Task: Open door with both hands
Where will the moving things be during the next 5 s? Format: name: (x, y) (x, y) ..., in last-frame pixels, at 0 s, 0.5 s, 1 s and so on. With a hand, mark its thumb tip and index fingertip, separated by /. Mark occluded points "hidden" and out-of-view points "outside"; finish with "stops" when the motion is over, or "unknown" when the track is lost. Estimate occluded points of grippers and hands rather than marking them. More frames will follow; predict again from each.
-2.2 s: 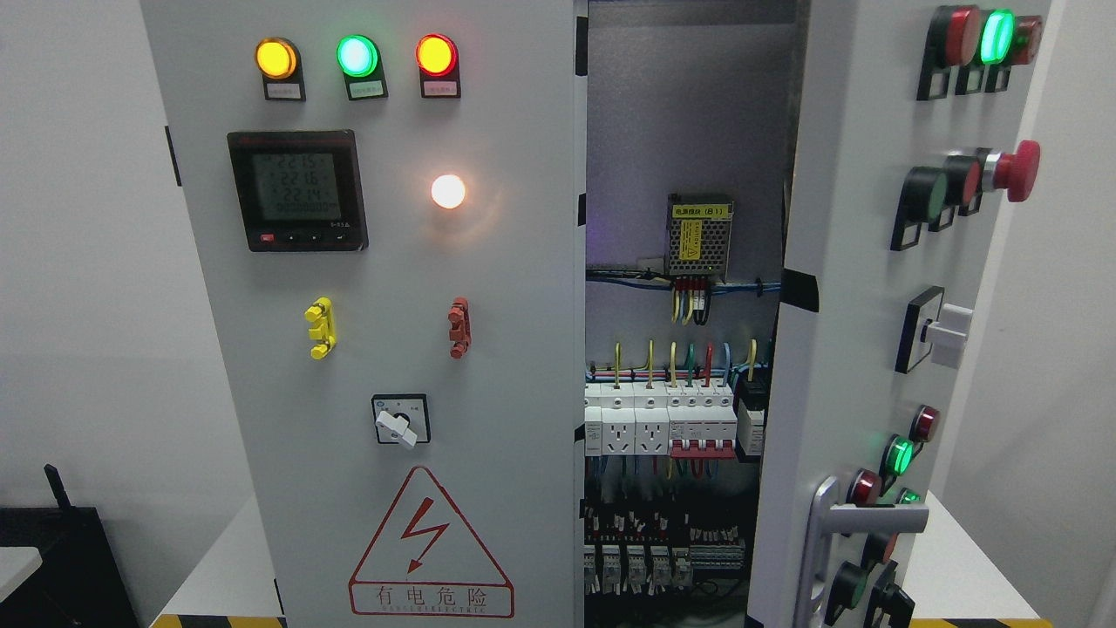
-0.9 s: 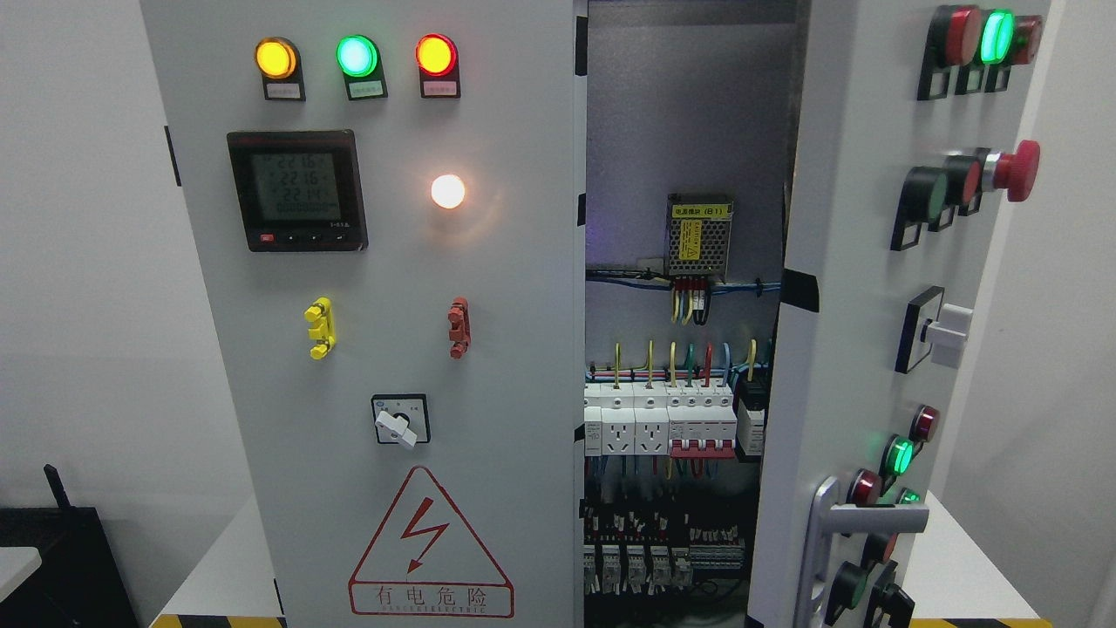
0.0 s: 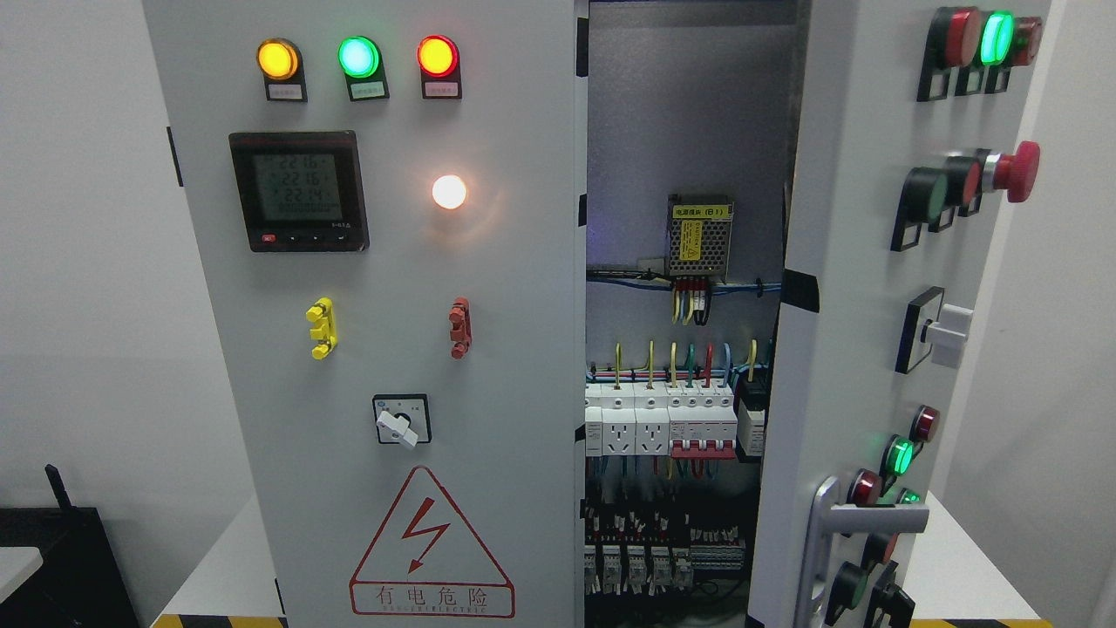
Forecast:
left robot hand: outside outside outside outside outside (0, 554)/(107, 544) (24, 459)/(202, 469) (104, 403)/(293, 423) (216, 339)/(393, 372) (362, 215)/(533, 279) (534, 201)/(679, 283)

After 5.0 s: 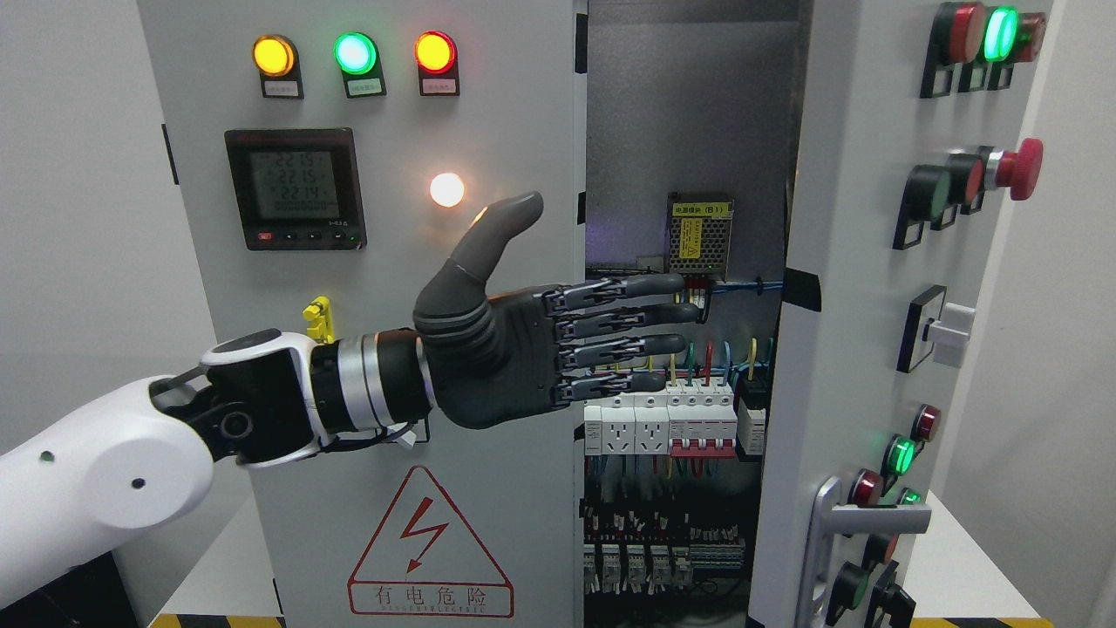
grey cabinet door with buttons and lever handle: (898, 323) (898, 323) (915, 320) (965, 317) (1025, 329) (1033, 336) stops
left robot hand: (537, 201)/(682, 283) (654, 227)/(783, 317) (747, 241)/(857, 337) (837, 255)/(943, 355) (961, 270)/(1067, 378) (1051, 268)/(1114, 375) (1114, 266)/(1114, 377) (1114, 278)/(1114, 390) (1114, 286)/(1114, 395) (977, 308)/(1039, 408) (728, 370)/(861, 462)

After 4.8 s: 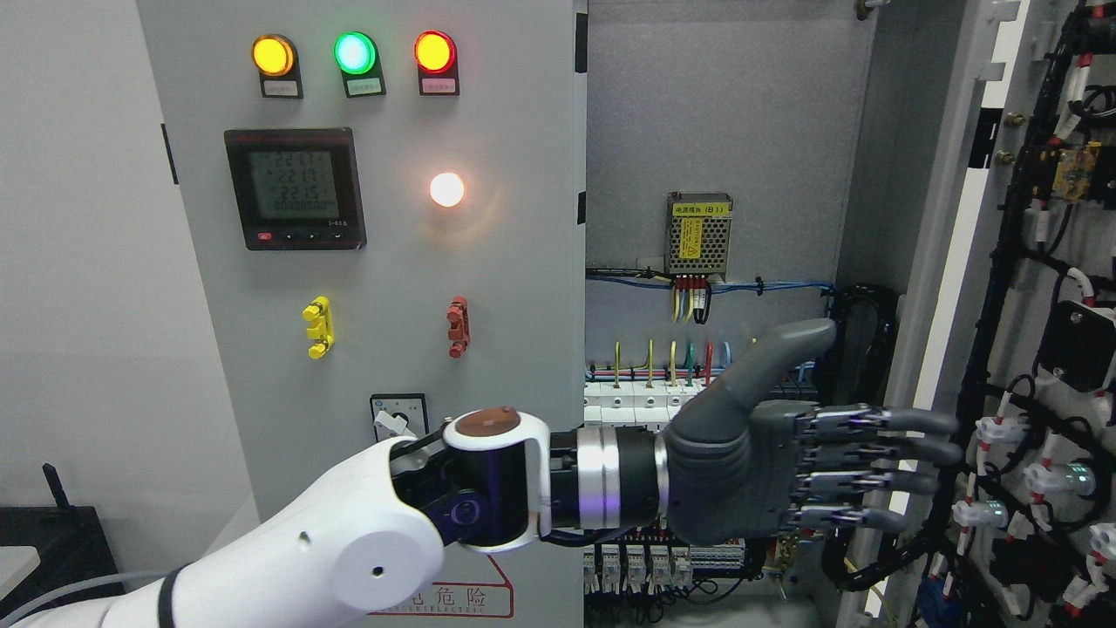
left robot hand: (832, 330)/(957, 422) (562, 436)/(707, 527) (349, 539)/(485, 621) outside outside outside outside outside outside outside outside

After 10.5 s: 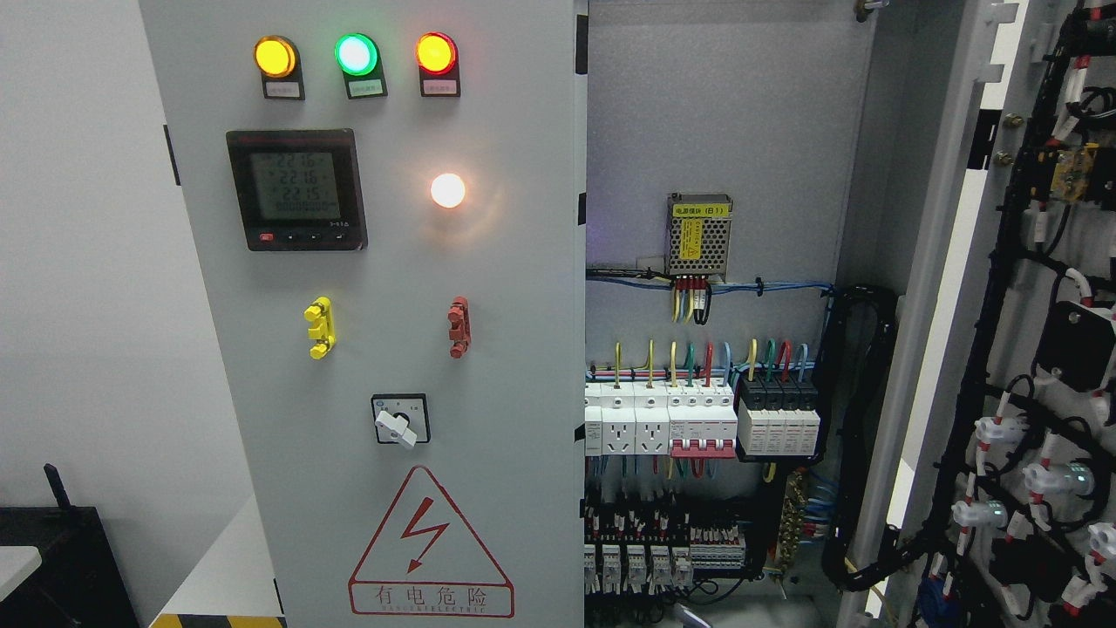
right robot hand: (694, 626)/(673, 607) (670, 626)/(650, 579) (654, 598)/(633, 553) (642, 569)/(621, 529) (633, 536)/(614, 504) (630, 515)/(607, 489) (624, 503)/(603, 482) (624, 497)/(601, 478) (622, 494)/(599, 475) (618, 488)/(594, 470) (605, 485)/(583, 468)

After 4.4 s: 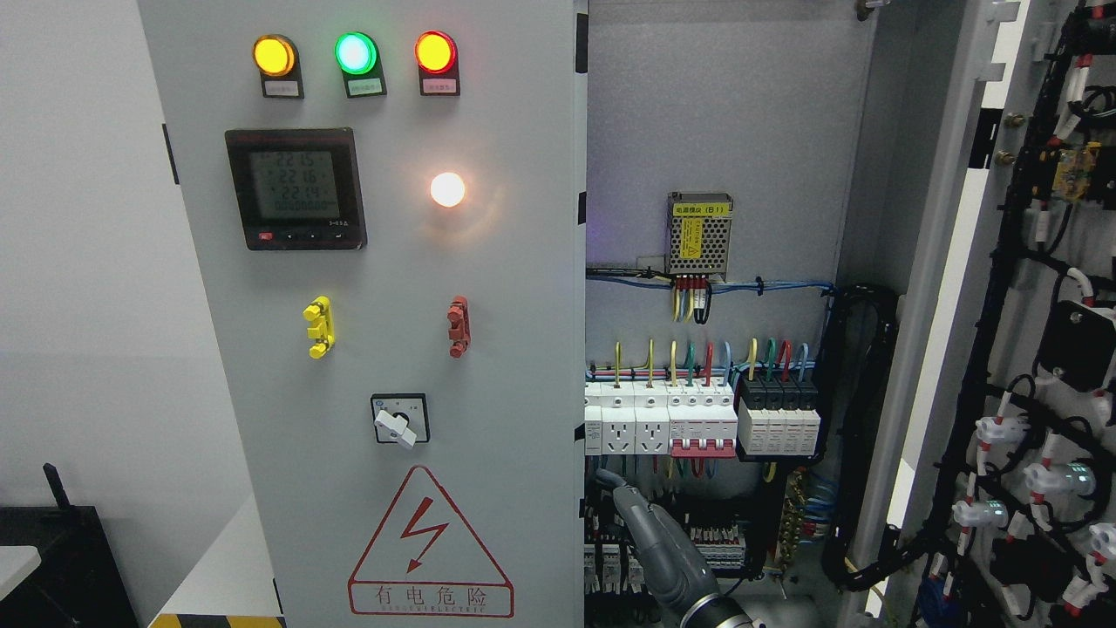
right robot hand: (621, 488)/(596, 471) (608, 486)/(585, 468) (602, 481)/(580, 465) (603, 481)/(579, 465) (604, 480)/(578, 466) (601, 481)/(575, 467) (600, 480)/(573, 466) (599, 476)/(571, 464) (596, 475)/(568, 462) stops

